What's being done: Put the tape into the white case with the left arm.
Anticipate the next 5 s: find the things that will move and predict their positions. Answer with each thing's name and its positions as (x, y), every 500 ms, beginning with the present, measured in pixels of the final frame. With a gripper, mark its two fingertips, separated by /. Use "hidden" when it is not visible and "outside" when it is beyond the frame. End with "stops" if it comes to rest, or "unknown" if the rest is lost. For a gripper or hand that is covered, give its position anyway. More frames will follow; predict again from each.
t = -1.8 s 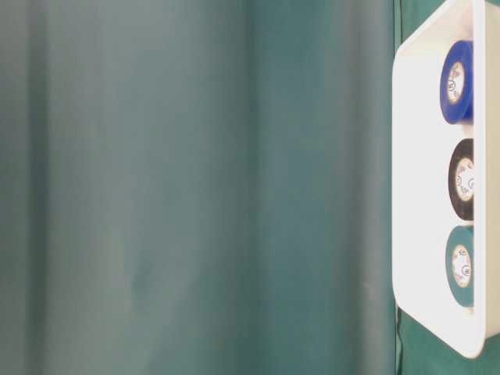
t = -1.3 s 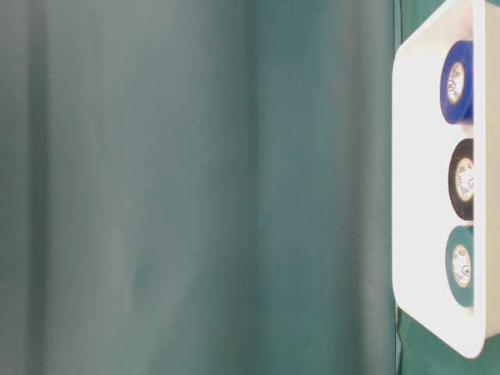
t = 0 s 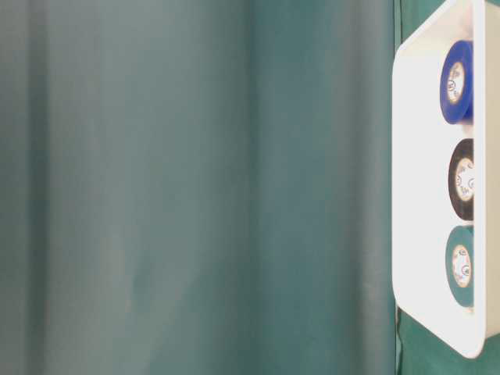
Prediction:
red tape roll: hidden hidden hidden hidden (461, 360) (432, 276) (404, 195) (397, 195) (439, 172) stops
robot's left gripper: outside outside outside outside (438, 337)/(455, 360) (373, 247)/(382, 250) (380, 183)/(391, 184) (377, 191)/(389, 189) (370, 193)/(406, 188) (347, 242)/(383, 250) (346, 335)/(383, 370)

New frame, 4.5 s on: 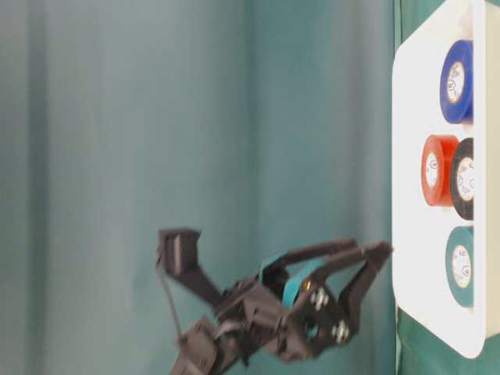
robot's left gripper: (347, 240)/(383, 247) (345, 331)/(382, 365) outside outside outside outside outside outside outside outside outside

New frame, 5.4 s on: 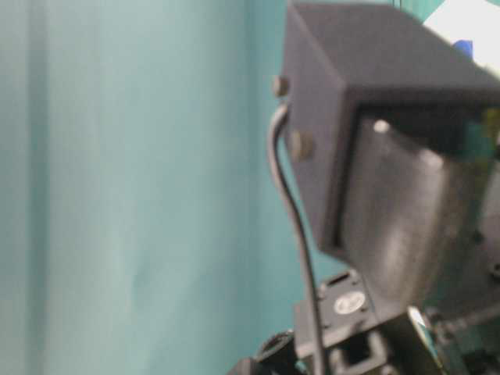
yellow tape roll: hidden hidden hidden (498, 285) (474, 270) (442, 264) (410, 259) (386, 254) (406, 252) (426, 251) (438, 250)
robot's left gripper: outside outside outside outside (427, 240)/(440, 249) (372, 235)/(380, 235) (353, 244)/(359, 242) (362, 253)/(368, 251) (365, 266)/(391, 258) (339, 286)/(364, 285) (328, 342)/(358, 368)

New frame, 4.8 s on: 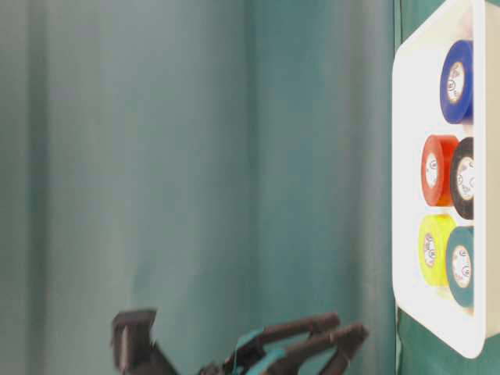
robot's left gripper: (328, 314)/(355, 328) outside outside outside outside outside (454, 345)/outside outside outside outside outside

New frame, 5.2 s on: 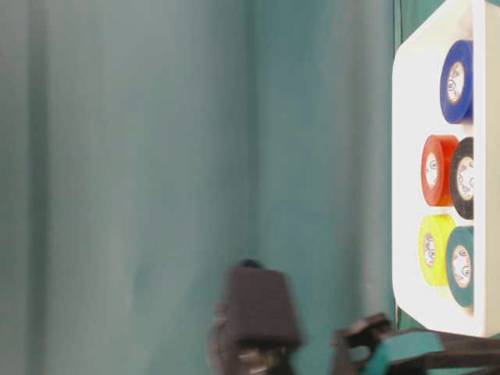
white tape roll: hidden (498, 361) (433, 232) (432, 188) (432, 147) (432, 131) stops
robot's left gripper: outside (473, 332)/(494, 358) (406, 216)/(418, 220) (380, 161)/(389, 157) (363, 147)/(374, 141) (352, 144)/(383, 127) (353, 172)/(384, 161) (364, 229)/(403, 242) (380, 244)/(427, 272) (379, 297)/(426, 339) (357, 352)/outside

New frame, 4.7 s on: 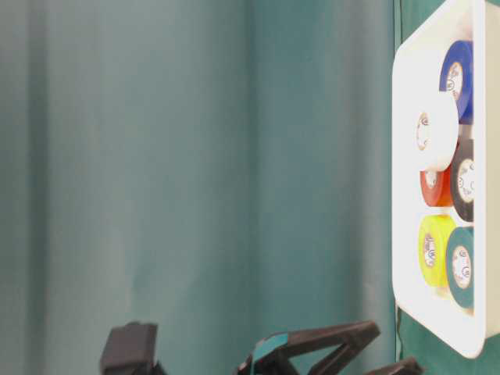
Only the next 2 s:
robot's left gripper: (368, 322)/(413, 370) (354, 373)/outside outside outside outside

